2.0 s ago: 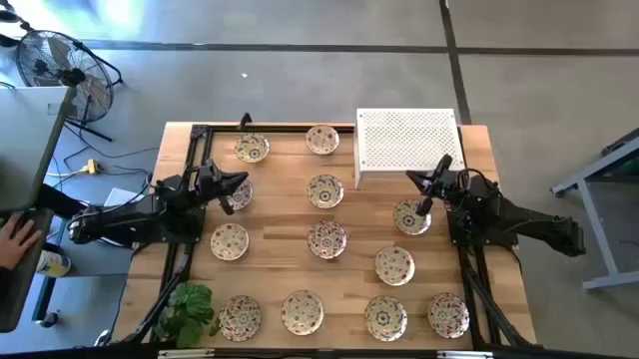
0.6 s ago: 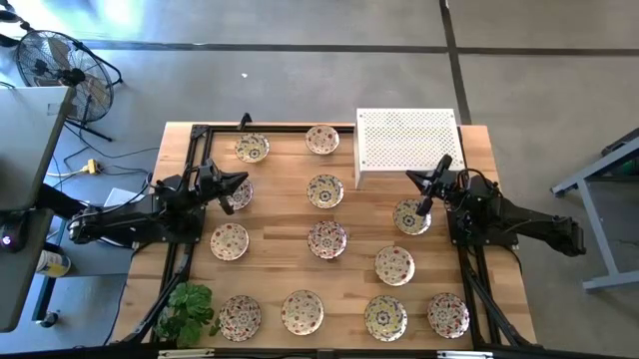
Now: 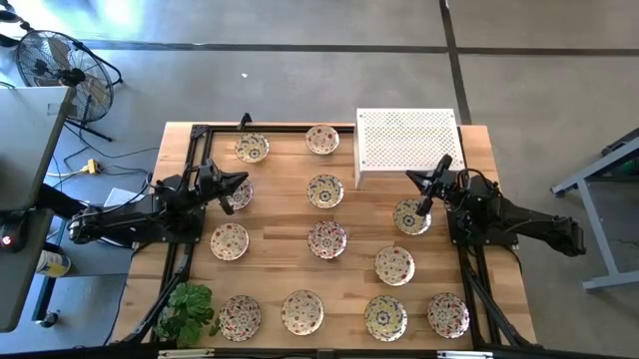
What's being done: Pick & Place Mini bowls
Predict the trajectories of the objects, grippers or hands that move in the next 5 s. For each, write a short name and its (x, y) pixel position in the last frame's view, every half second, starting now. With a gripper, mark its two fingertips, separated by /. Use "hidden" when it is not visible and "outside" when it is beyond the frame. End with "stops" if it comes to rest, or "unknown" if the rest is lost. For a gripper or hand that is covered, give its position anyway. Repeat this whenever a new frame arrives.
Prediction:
cream mini bowl with red and green flowers: (394, 265) (394, 265) (394, 265) (394, 265) (394, 265) (394, 265) (394, 265) (393, 263) (390, 254) (378, 151) (378, 114)
robot's right gripper: (406, 172)/(406, 172) (406, 172)/(406, 172) (413, 165)/(413, 165) (413, 159)/(413, 159) (394, 205)/(394, 203) (396, 245)/(398, 236) (391, 252)/(392, 243) (390, 254)/(390, 253) (388, 247)/(388, 246) (384, 141)/(385, 141) (390, 111)/(391, 111)

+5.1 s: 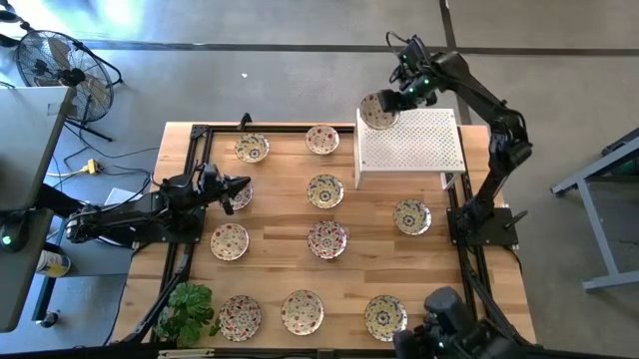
robot's left gripper: (250, 180)/(250, 180) (250, 179)/(250, 179) (250, 179)/(250, 179) (250, 180)/(250, 180) (250, 178)/(250, 178) (251, 178)/(251, 178) (253, 172)/(253, 172) (255, 175)/(255, 175) (257, 181)/(257, 181) (261, 188)/(261, 188) (267, 183)/(267, 183)
robot's right gripper: (390, 111)/(391, 111) (392, 115)/(392, 115) (390, 112)/(392, 112) (394, 106)/(398, 106) (389, 116)/(389, 115) (390, 137)/(390, 137) (389, 142)/(389, 142) (389, 144)/(389, 144) (389, 138)/(389, 138) (389, 156)/(389, 156) (396, 202)/(400, 198)

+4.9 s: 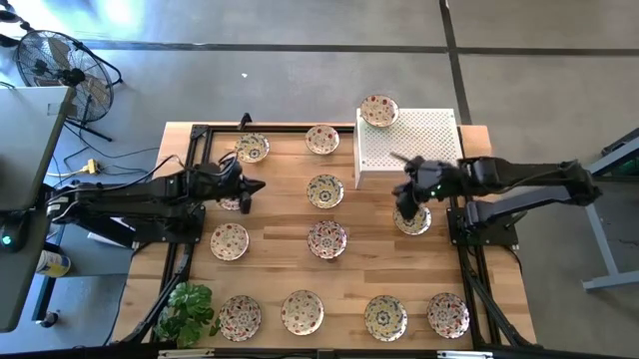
mini bowl with blue and yellow pattern: (411, 216) (411, 216) (411, 216) (405, 212) (399, 208) (395, 213) (396, 220) (396, 228) stops
robot's right gripper: (392, 193)/(394, 191) (403, 220)/(413, 219) (419, 227)/(430, 229) (411, 225)/(423, 227) (409, 217)/(417, 218) (405, 218)/(406, 218) (406, 224)/(409, 224) (403, 225)/(411, 221) (389, 249)/(393, 241) (385, 249)/(391, 241) (386, 246)/(394, 231)

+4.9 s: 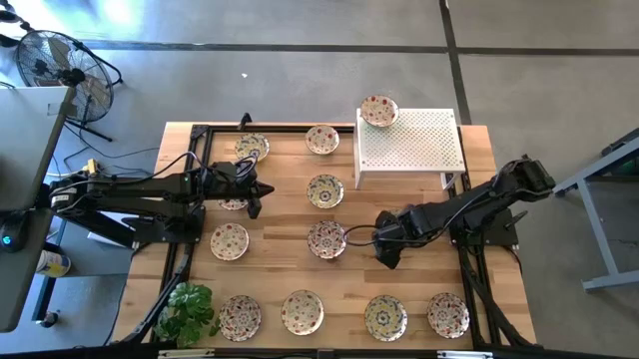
mini bowl with blue and yellow pattern: (395, 226) (395, 226) hidden (377, 192) (396, 155) (419, 108) hidden hidden hidden (427, 111) (427, 111)
robot's left gripper: (274, 189)/(274, 189) (274, 189)/(274, 189) (274, 189)/(274, 189) (274, 188)/(274, 188) (274, 188)/(274, 188) (274, 187)/(274, 187) (274, 187)/(274, 187) (274, 186)/(274, 186) (274, 186)/(274, 186) (268, 187)/(268, 187) (250, 184)/(250, 184)
robot's right gripper: (387, 247)/(396, 232) (384, 247)/(390, 235) (384, 243)/(385, 242) (368, 230)/(369, 229) (404, 142)/(404, 141) (418, 126)/(419, 126) (419, 128)/(419, 127) (418, 133)/(420, 128) (416, 136)/(422, 125) (390, 149)/(393, 144) (378, 162)/(378, 162)

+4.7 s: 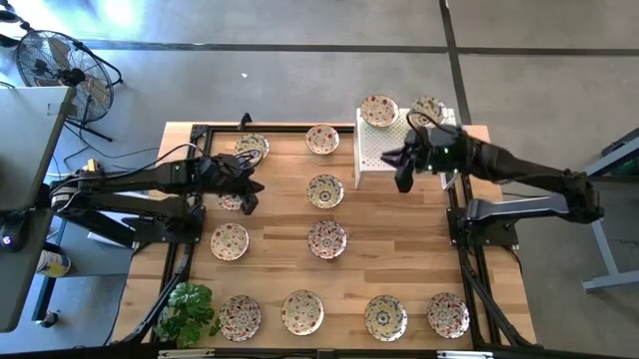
mini bowl with dense red and blue pattern: (234, 193) (234, 193) (234, 193) (234, 193) (243, 187) (252, 182) (280, 184) (304, 194) (310, 196) (316, 198) (325, 195)
robot's left gripper: (263, 187)/(263, 187) (243, 177)/(243, 177) (233, 173)/(238, 175) (231, 176)/(238, 180) (240, 185)/(241, 186) (242, 170)/(243, 171) (271, 174)/(272, 174) (295, 184)/(296, 184) (304, 187)/(304, 187) (310, 187)/(310, 187) (305, 166)/(310, 171)
robot's right gripper: (381, 157)/(382, 155) (376, 161)/(377, 160) (375, 166)/(376, 165) (375, 170)/(376, 168) (374, 171)/(375, 169) (373, 179)/(373, 178) (352, 199)/(353, 192) (333, 209)/(331, 200) (328, 215)/(325, 207) (326, 215)/(324, 212) (328, 213)/(328, 212)

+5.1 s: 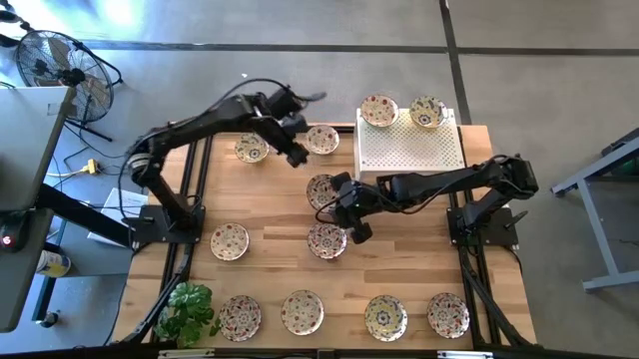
mini bowl with dense red and blue pattern: (326, 194) (360, 176) (393, 157) (403, 146) stops
robot's left gripper: (301, 157)/(306, 162) (292, 152)/(293, 153) (288, 164)/(288, 165) stops
robot's right gripper: (330, 213)/(330, 212) (342, 202)/(341, 201) (387, 177)/(387, 176) (403, 162)/(403, 161) (402, 153)/(402, 153) (401, 154)/(401, 153) (398, 161)/(399, 158) (392, 159)/(395, 153) (414, 119)/(415, 119) stops

